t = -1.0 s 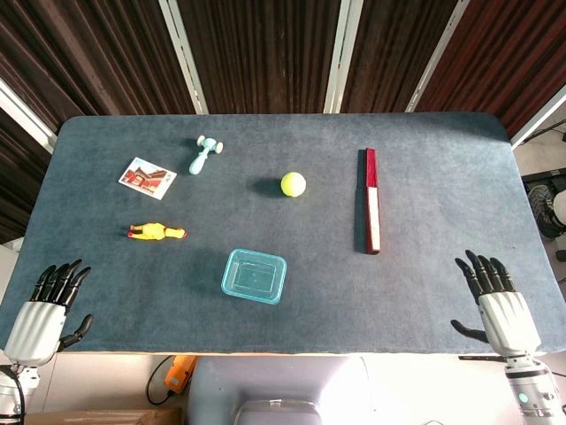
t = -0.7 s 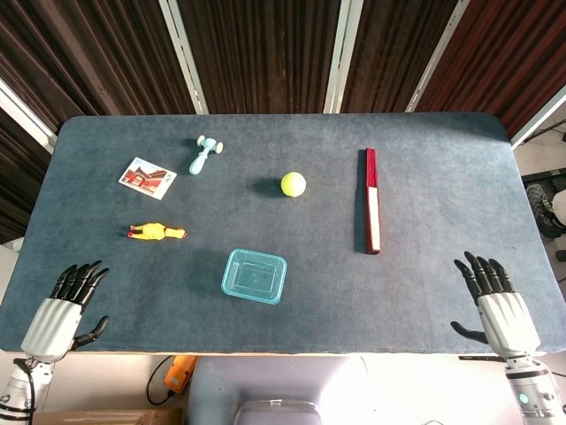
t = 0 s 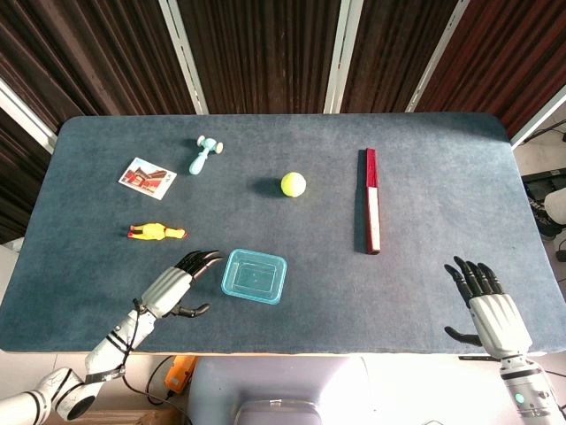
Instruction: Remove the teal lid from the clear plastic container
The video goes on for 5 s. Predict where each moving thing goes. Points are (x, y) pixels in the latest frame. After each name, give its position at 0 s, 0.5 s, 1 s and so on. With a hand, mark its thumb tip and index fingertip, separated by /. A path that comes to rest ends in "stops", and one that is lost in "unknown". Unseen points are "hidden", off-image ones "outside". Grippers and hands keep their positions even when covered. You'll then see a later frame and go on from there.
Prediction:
teal plastic lid: (254, 276) (254, 276) (259, 274) (259, 273) (261, 272) (264, 271) (272, 283) (278, 286) stops
clear plastic container: (254, 276) (254, 276) (259, 274) (259, 273) (261, 272) (264, 272) (272, 283) (278, 286) stops
left robot hand: (209, 305)/(222, 258) (225, 298)/(239, 253) (237, 293)/(251, 248) (241, 293)/(258, 249) (250, 293)/(268, 249) (252, 293)/(270, 247) (259, 306)/(277, 257) (266, 309)/(284, 261) stops
right robot hand: (446, 328)/(445, 265) (446, 329)/(447, 267) (448, 328)/(450, 265) (448, 329)/(450, 265) (448, 331)/(449, 267) (441, 331)/(439, 267) (413, 325)/(398, 267) (356, 321)/(338, 288) (320, 318)/(309, 301) (306, 316)/(299, 302) (300, 317)/(294, 305)

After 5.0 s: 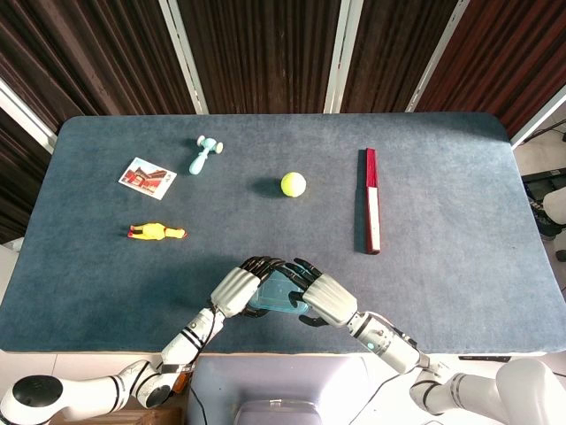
teal plastic lid: (279, 287) (279, 287) (279, 286) (281, 286) (284, 287) (282, 288) (281, 286) (285, 280) (306, 265) (352, 263) (364, 278)
left robot hand: (268, 310)/(285, 262) (268, 310)/(284, 262) (269, 310)/(283, 262) (268, 311)/(283, 265) (266, 315)/(284, 270) (263, 317)/(282, 271) (264, 315)/(281, 269) (260, 310)/(277, 265) (238, 290)/(251, 245) (189, 281)/(194, 234) (158, 289)/(159, 242)
right robot hand: (300, 317)/(294, 305) (299, 316)/(295, 303) (301, 314)/(296, 300) (303, 309)/(297, 294) (306, 303)/(296, 286) (305, 300)/(294, 283) (303, 302)/(293, 288) (307, 298)/(298, 284) (329, 285)/(321, 272) (375, 285)/(367, 271) (391, 302)/(373, 276)

